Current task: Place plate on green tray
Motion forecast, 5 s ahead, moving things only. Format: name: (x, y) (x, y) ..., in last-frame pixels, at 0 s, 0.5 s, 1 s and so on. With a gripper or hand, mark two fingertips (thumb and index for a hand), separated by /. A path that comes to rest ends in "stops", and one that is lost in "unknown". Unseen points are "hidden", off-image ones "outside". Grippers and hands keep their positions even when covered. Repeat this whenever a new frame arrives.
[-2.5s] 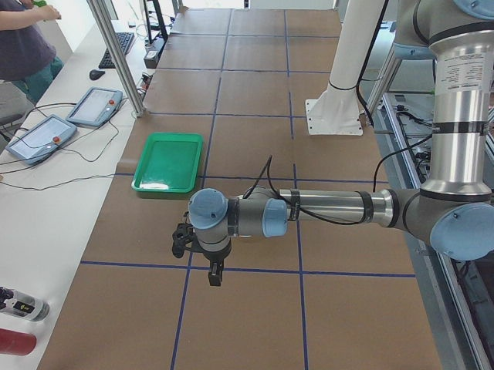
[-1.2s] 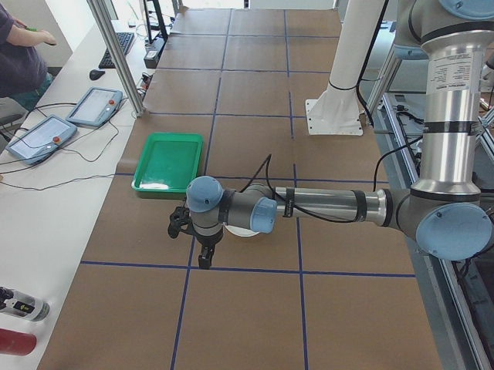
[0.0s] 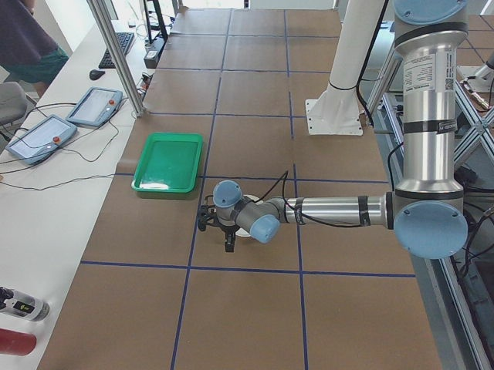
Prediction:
white plate with yellow utensil: (245, 216) (245, 216) (245, 216) (245, 216) (247, 214) (254, 203) (246, 187) (219, 173) (191, 159) (180, 157) (172, 157)
robot's left gripper: (229, 248)/(232, 226) (237, 248)/(239, 226) (239, 245)/(242, 228) (240, 242)/(242, 230) (243, 234)/(243, 234) (255, 225)/(255, 224) (250, 215)/(250, 215) (211, 193)/(211, 192) (189, 177)/(189, 177) (181, 173)/(180, 172) (178, 172)/(178, 172)

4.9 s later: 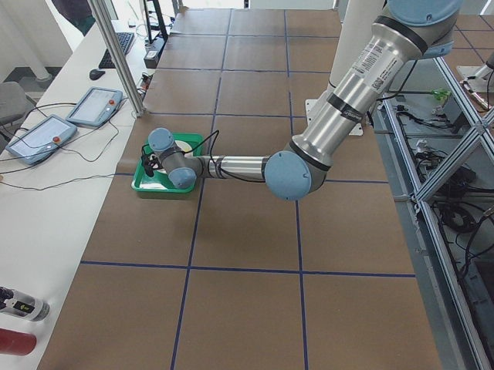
robot's left gripper: (178, 173)/(178, 172) (178, 172)/(178, 172) (177, 173)/(177, 173) (179, 179)/(175, 169) (178, 180)/(172, 162) (178, 173)/(174, 153) (172, 183)/(175, 161) (180, 220)/(191, 198) (183, 252)/(197, 230) (210, 282)/(217, 254) (217, 284)/(222, 255)

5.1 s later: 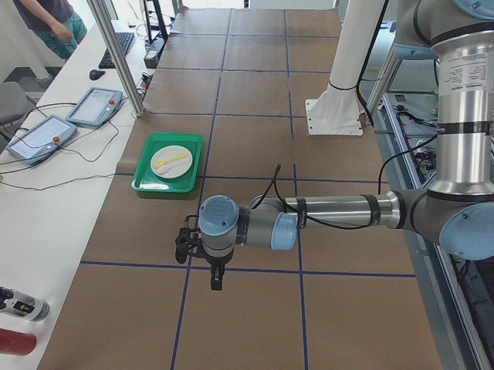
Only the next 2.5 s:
person's right hand: (72, 36)/(68, 42) (63, 39)/(58, 44) (54, 42)/(50, 45) (58, 38)/(53, 41) (61, 33)/(56, 37) (63, 30)/(59, 34)

